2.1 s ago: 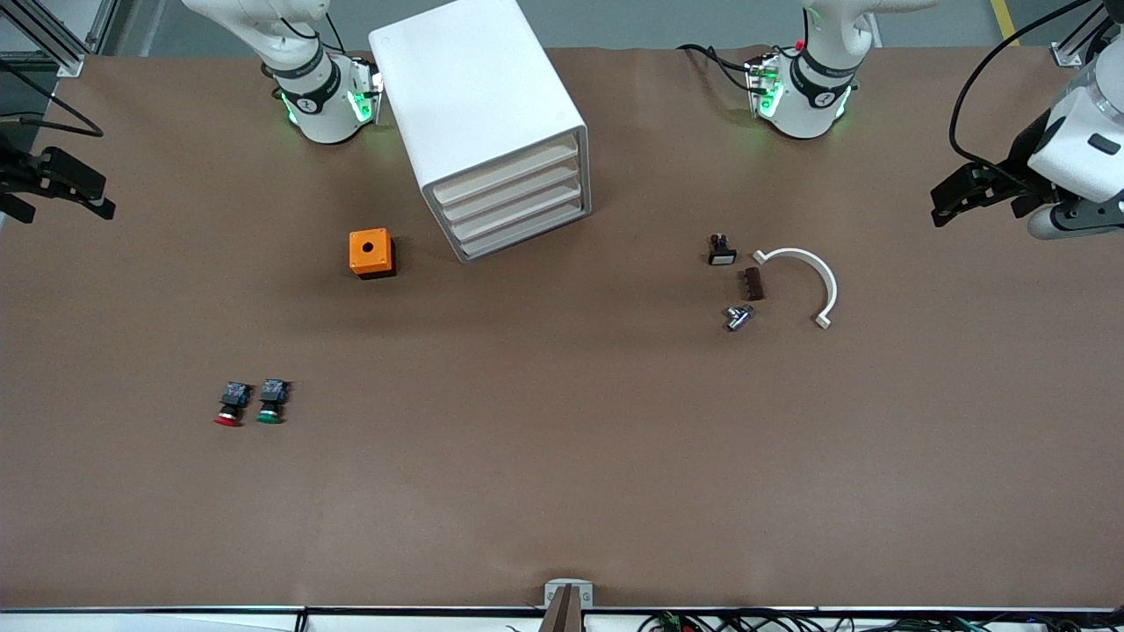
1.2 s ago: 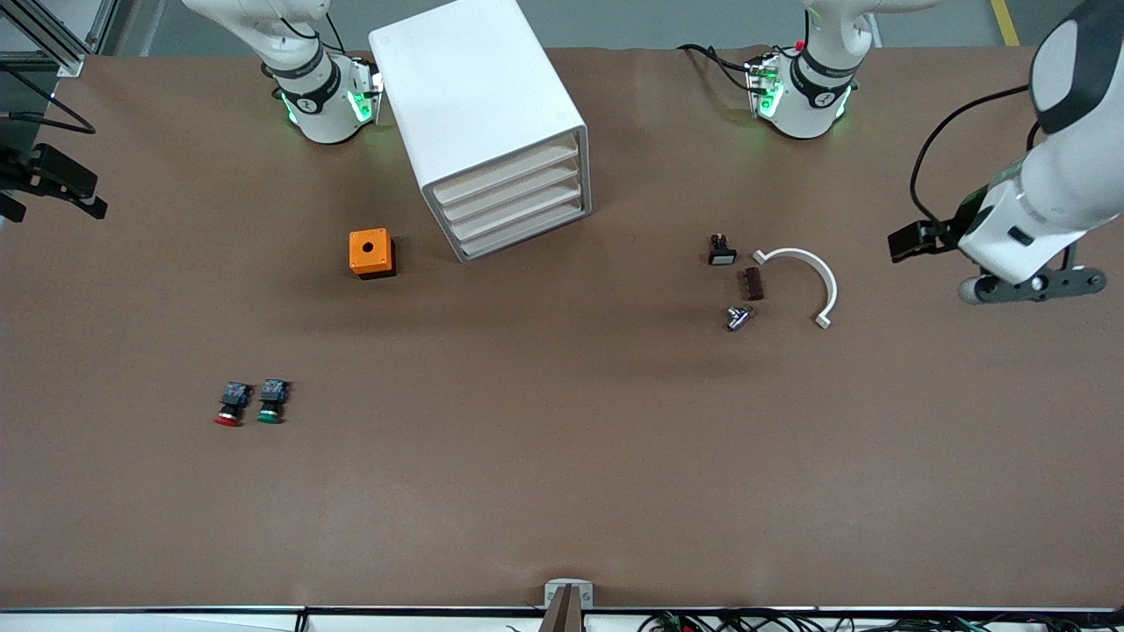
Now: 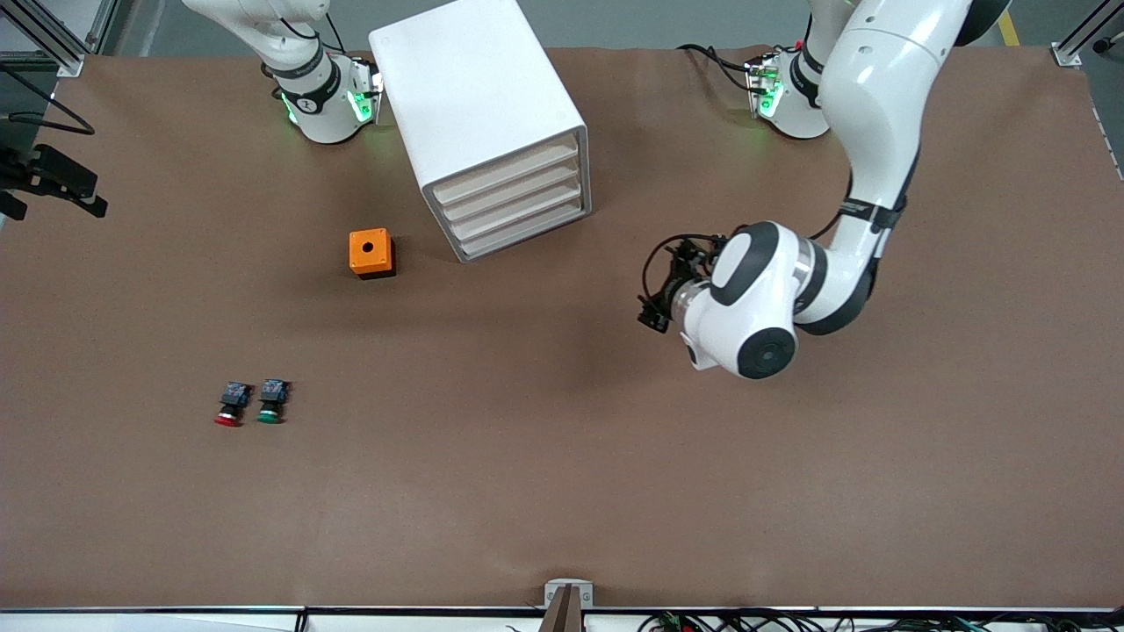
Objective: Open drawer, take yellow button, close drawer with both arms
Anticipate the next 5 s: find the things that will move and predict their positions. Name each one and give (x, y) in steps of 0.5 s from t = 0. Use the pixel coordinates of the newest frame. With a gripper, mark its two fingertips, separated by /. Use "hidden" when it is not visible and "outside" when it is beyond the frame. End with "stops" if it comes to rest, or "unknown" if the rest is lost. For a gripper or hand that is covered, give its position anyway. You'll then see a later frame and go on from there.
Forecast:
white drawer: (476, 98) (476, 98) (476, 98) (476, 98) (476, 99) (496, 151) (510, 186) stops
robot's left gripper: (639, 294)/(663, 249) (580, 253)/(584, 209) (554, 200)/(553, 169) (543, 180)/(539, 155) (539, 164)/(538, 159) (568, 220)/(567, 214) (568, 254)/(568, 240) (605, 313)/(606, 269) (680, 372)/(682, 321) (742, 401)/(750, 345) (749, 387)/(774, 341)
robot's right gripper: (27, 213)/(102, 211) (30, 219)/(103, 217) (76, 262)/(140, 260) (82, 270)/(145, 272) (128, 257)/(186, 277) (244, 233)/(293, 267) (395, 192)/(434, 234) (489, 170)/(523, 210) (510, 195)/(540, 236) (523, 201)/(551, 241) (528, 210)/(546, 237)

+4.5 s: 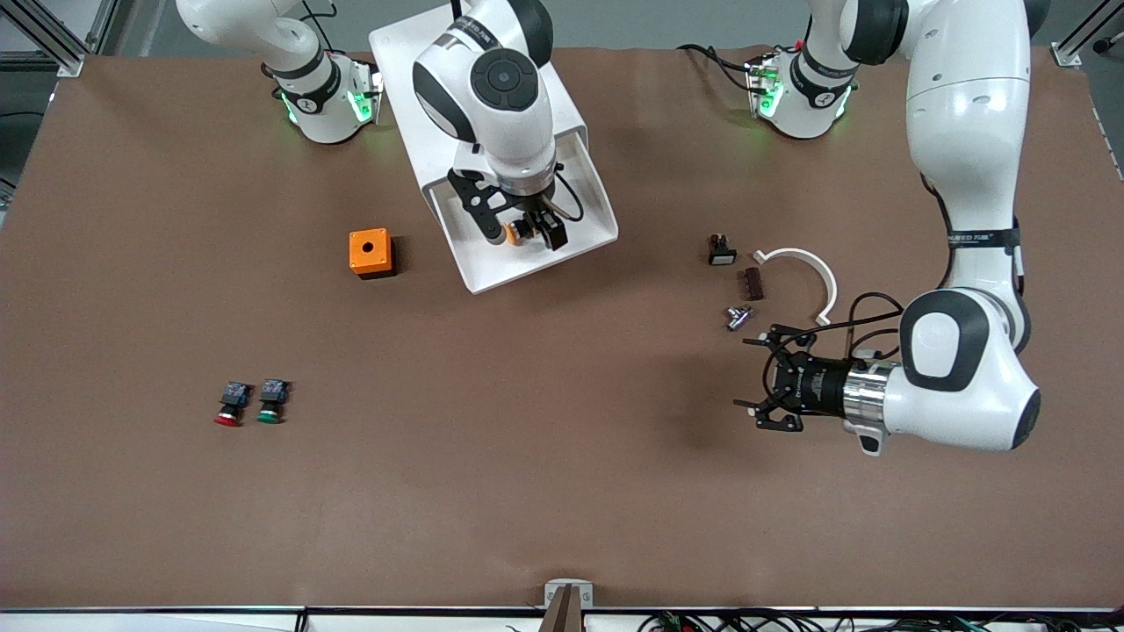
white drawer: (513, 193) (513, 193) (513, 193) (513, 193) (513, 193) (505, 173) (492, 139) (479, 106) stops
yellow push button: (529, 225) (517, 228) (505, 232) (422, 265) (292, 329) (238, 362) (217, 379) (196, 396) stops
robot's left gripper: (737, 400)/(745, 344) (751, 389)/(774, 342) (714, 376)/(751, 338) (647, 347)/(696, 325) (559, 306)/(610, 295) (528, 255)/(577, 244) (510, 205)/(557, 193) (504, 192)/(550, 176) (553, 247)/(598, 223) (746, 333)/(793, 301) (886, 307)/(945, 281)
robot's right gripper: (523, 201)/(551, 241) (527, 208)/(547, 238) (525, 215)/(538, 232) (427, 247)/(446, 263) (286, 310)/(309, 319) (209, 352)/(232, 356) (192, 375)/(213, 378) (190, 384)/(210, 386) (183, 387)/(203, 388) (182, 392)/(202, 394) (166, 394)/(206, 397)

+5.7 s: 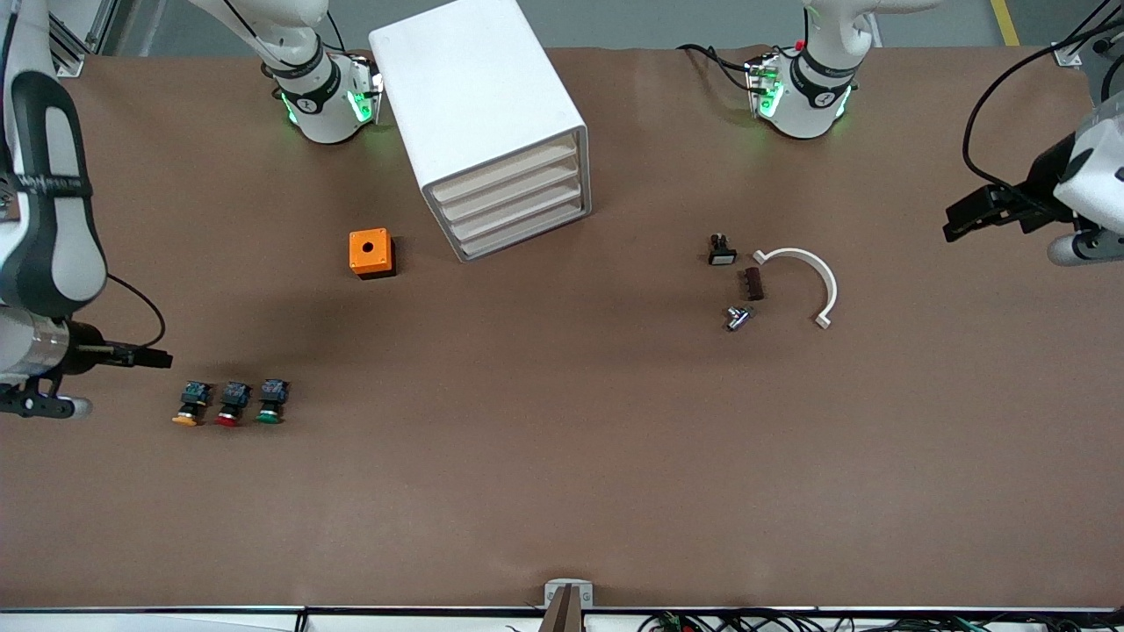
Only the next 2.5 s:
robot's left gripper: (949, 236)/(1018, 227) (936, 200)/(1007, 194) (937, 198)/(1008, 191) (940, 198)/(1011, 191) (948, 202)/(1019, 193) (949, 203)/(1020, 194)
robot's right gripper: (115, 356)/(166, 362) (81, 305)/(142, 313) (50, 296)/(117, 303) (56, 274)/(122, 283) (13, 199)/(85, 209) (19, 193)/(91, 203)

